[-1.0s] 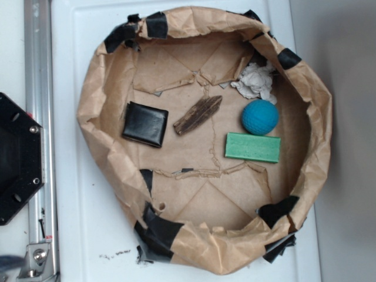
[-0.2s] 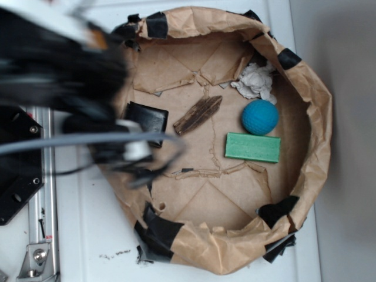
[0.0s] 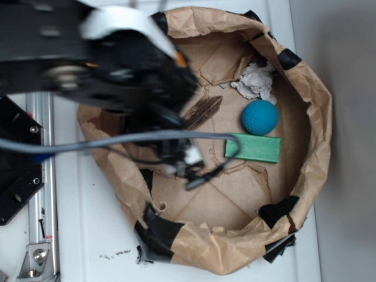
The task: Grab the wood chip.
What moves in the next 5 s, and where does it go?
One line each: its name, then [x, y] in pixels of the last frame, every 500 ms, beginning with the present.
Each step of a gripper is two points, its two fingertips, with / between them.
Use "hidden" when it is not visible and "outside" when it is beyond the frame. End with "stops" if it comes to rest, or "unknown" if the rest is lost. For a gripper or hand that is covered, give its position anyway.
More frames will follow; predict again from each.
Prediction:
blue ball: [260, 117] [260, 117] [260, 117] [247, 114] [235, 114] [229, 112] stops
robot's right gripper: [161, 81]/[187, 135] [186, 82]/[206, 131] [190, 68]/[205, 113] [193, 82]/[202, 110] [194, 86]/[200, 101] [192, 83]/[198, 98] [181, 70]/[196, 100] [177, 50]/[208, 92] [188, 63]/[195, 114] [193, 78]/[180, 129] [207, 80]/[182, 123]

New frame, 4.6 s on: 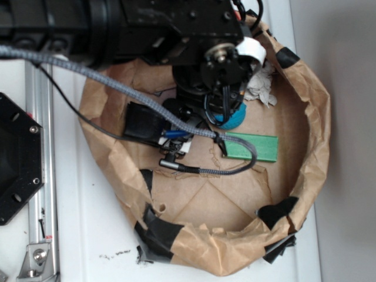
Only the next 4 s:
brown wood chip: hidden hidden hidden hidden hidden [200, 109] hidden hidden [210, 147]
blue ball: [229, 112] [229, 112] [229, 112] [228, 112] [228, 113] [229, 113] [223, 118] hidden hidden
robot's right gripper: [193, 78]/[179, 129] [212, 78]/[184, 119] [216, 89]/[185, 126] [216, 105]/[185, 141] [215, 108]/[184, 143] [206, 90]/[183, 115] [201, 99]/[184, 120] [197, 143]/[182, 168] [198, 141]/[189, 170]

